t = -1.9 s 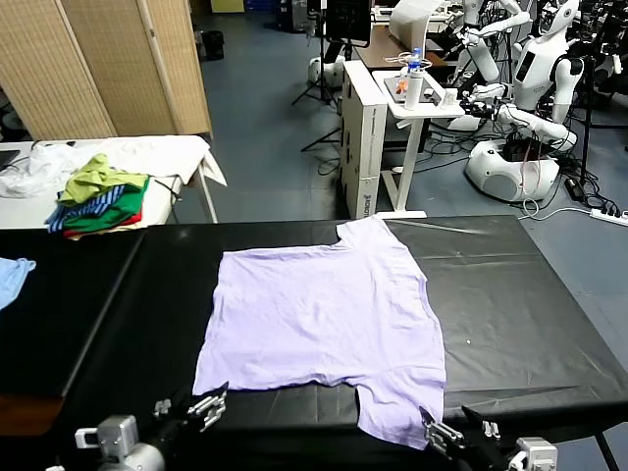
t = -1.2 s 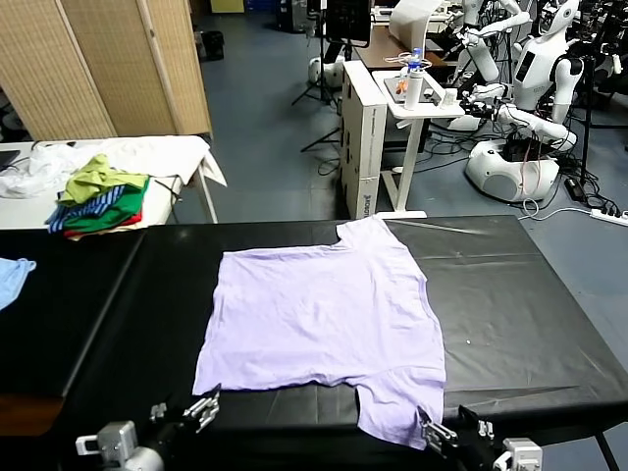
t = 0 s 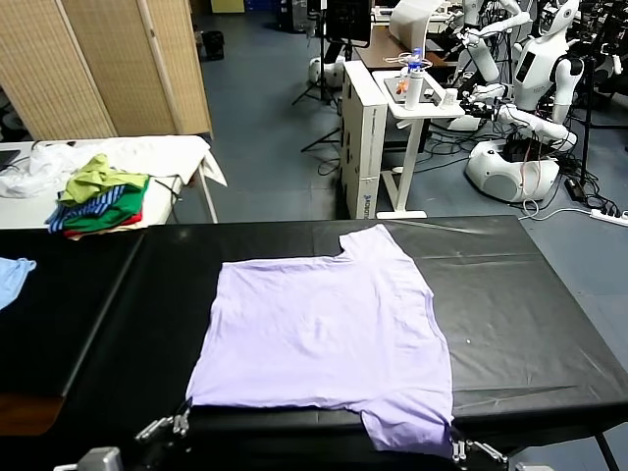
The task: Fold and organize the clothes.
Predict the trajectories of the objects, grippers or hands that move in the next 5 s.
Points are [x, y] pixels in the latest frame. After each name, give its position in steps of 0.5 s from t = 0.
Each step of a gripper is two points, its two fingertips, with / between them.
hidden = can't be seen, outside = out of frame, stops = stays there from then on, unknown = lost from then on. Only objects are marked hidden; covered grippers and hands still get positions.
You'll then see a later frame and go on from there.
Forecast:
lavender T-shirt: [331, 340] [331, 326] [327, 307] [324, 303] [324, 302] [324, 302] [324, 302] [323, 306] [318, 326] [314, 343] [312, 348]
robot's left gripper: [192, 394]/[196, 393] [200, 350]/[204, 350] [202, 327]/[206, 327] [203, 326]/[206, 326] [194, 322]/[219, 322] [183, 337]/[223, 335] [189, 343]/[216, 342] [206, 349]/[209, 349] [190, 378]/[194, 378] [178, 398]/[182, 398] [144, 409]/[191, 408]
robot's right gripper: [445, 384]/[440, 384] [441, 339]/[438, 339] [431, 311]/[428, 311] [423, 300]/[419, 301] [437, 305]/[410, 309] [450, 337]/[412, 342] [430, 344]/[423, 345] [430, 357]/[427, 358] [434, 385]/[431, 386] [435, 401]/[429, 403] [454, 386]/[411, 398]

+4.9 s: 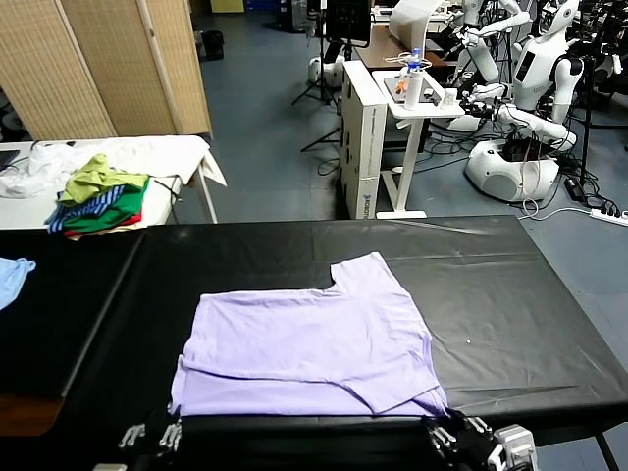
lavender T-shirt: [312, 348] [312, 348] [312, 348] [312, 348] [312, 348] [312, 348] [312, 348] [312, 348] [311, 348] [308, 358] [307, 368]
robot's left gripper: [153, 407]/[191, 406] [152, 370]/[199, 370] [188, 298]/[226, 298] [193, 288]/[227, 288] [194, 296]/[227, 294] [200, 295]/[225, 294] [213, 297]/[217, 296] [214, 290]/[217, 290] [211, 287]/[215, 287] [200, 308]/[204, 308] [192, 322]/[196, 322]
robot's right gripper: [455, 396]/[412, 408] [445, 318]/[405, 329] [431, 266]/[396, 273] [415, 261]/[383, 264] [404, 261]/[375, 264] [390, 264]/[381, 266] [386, 267]/[383, 268] [395, 256]/[392, 256] [410, 272]/[407, 273] [420, 311]/[416, 312] [420, 343]/[416, 344]

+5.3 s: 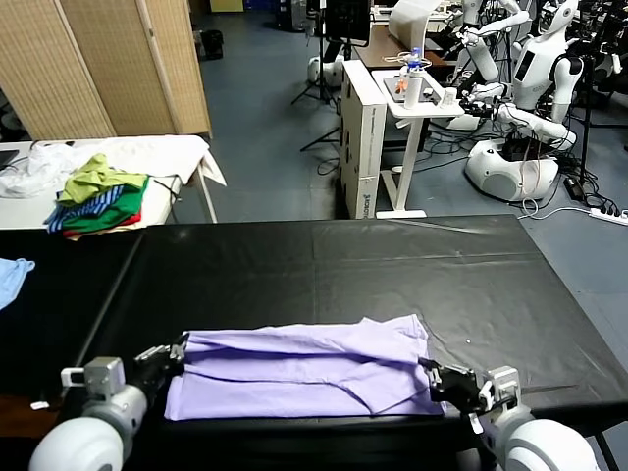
lavender T-shirt: [306, 373] [304, 375] [302, 378] [301, 379] [301, 379] [301, 379] [301, 379] [305, 372] [310, 351] [308, 335] [307, 334]
robot's left gripper: [190, 332]/[194, 332] [184, 344]/[188, 345] [178, 353]/[184, 353] [143, 366]/[191, 364] [143, 335]/[186, 327] [163, 341]/[202, 334] [163, 351]/[203, 345] [187, 346]/[191, 346] [202, 316]/[205, 316] [200, 299]/[206, 298] [177, 314]/[214, 310]
robot's right gripper: [419, 357]/[416, 358] [416, 362]/[412, 363] [411, 363]/[408, 364] [407, 368]/[404, 369] [436, 326]/[397, 336] [434, 310]/[398, 314] [419, 314]/[390, 317] [408, 313]/[405, 313] [415, 292]/[412, 292] [413, 280]/[402, 281] [428, 282]/[394, 286]

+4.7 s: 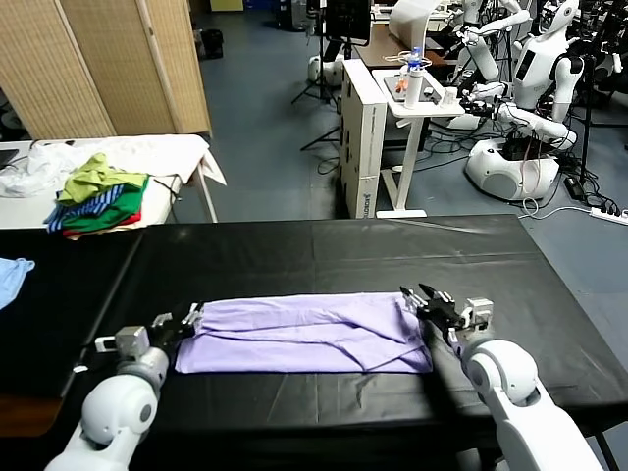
lavender T-shirt: [306, 334] [308, 334] [308, 334] [293, 333] [263, 332] [197, 330] [215, 329] [236, 328] [241, 329] stops
robot's left gripper: [185, 301]/[209, 299] [180, 323]/[216, 317] [186, 335]/[219, 325] [202, 332]/[208, 330] [167, 321]/[174, 321] [82, 304]/[89, 305] [150, 304]/[157, 303] [237, 302]/[242, 301] [257, 306]/[262, 305] [261, 313]/[285, 308] [228, 291]/[264, 287]
robot's right gripper: [426, 281]/[397, 284] [425, 282]/[391, 287] [428, 282]/[393, 287] [427, 282]/[393, 286] [446, 288]/[410, 291] [448, 300]/[410, 302] [454, 314]/[415, 316] [457, 321]/[418, 322] [451, 321]/[413, 322] [437, 316]/[399, 320] [382, 300]/[347, 309]

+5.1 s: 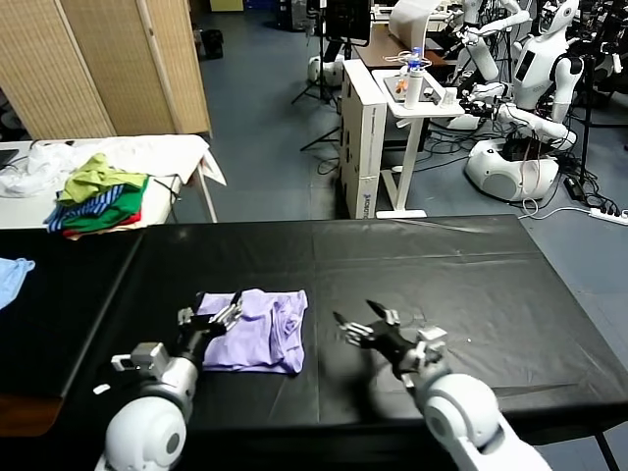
lavender T-shirt: [243, 332] [243, 332] [243, 332] [246, 331] [246, 331] [246, 331] [246, 331] [247, 331] [206, 324] [155, 316] [131, 313]
robot's left gripper: [215, 290]/[252, 286] [199, 304]/[238, 301] [196, 312]/[235, 309] [191, 315]/[231, 311] [187, 310]/[224, 306] [180, 320]/[211, 310] [183, 323]/[211, 311] [190, 322]/[210, 313] [192, 314]/[195, 312] [138, 297]/[143, 297] [70, 270]/[76, 271]
robot's right gripper: [366, 298]/[331, 308] [309, 288]/[276, 302] [289, 297]/[265, 304] [290, 301]/[287, 302] [325, 289]/[291, 299] [385, 293]/[350, 301] [395, 297]/[358, 305] [394, 300]/[357, 307] [394, 300]/[357, 308] [392, 302]/[356, 309] [388, 305]/[352, 312]

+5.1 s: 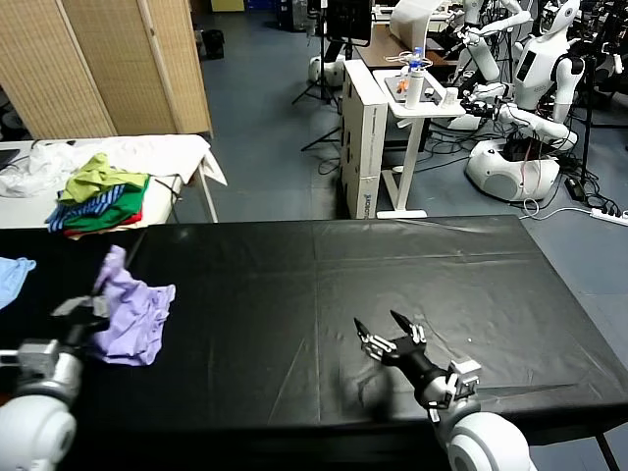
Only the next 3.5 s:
lavender T-shirt: [129, 313] [186, 310] [219, 324] [221, 325] [223, 325] [245, 324] [274, 323] [275, 323]
robot's left gripper: [81, 271]/[88, 272] [199, 283]/[204, 282] [259, 308]/[275, 307] [224, 289]/[264, 290] [190, 287]/[233, 288] [176, 289]/[219, 289] [168, 292]/[212, 290] [164, 303]/[208, 300]
robot's right gripper: [389, 307]/[352, 314] [396, 317]/[359, 324] [388, 319]/[351, 325] [336, 314]/[303, 319] [298, 316]/[270, 319] [292, 319]/[290, 319] [339, 315]/[333, 317] [376, 302]/[341, 312]

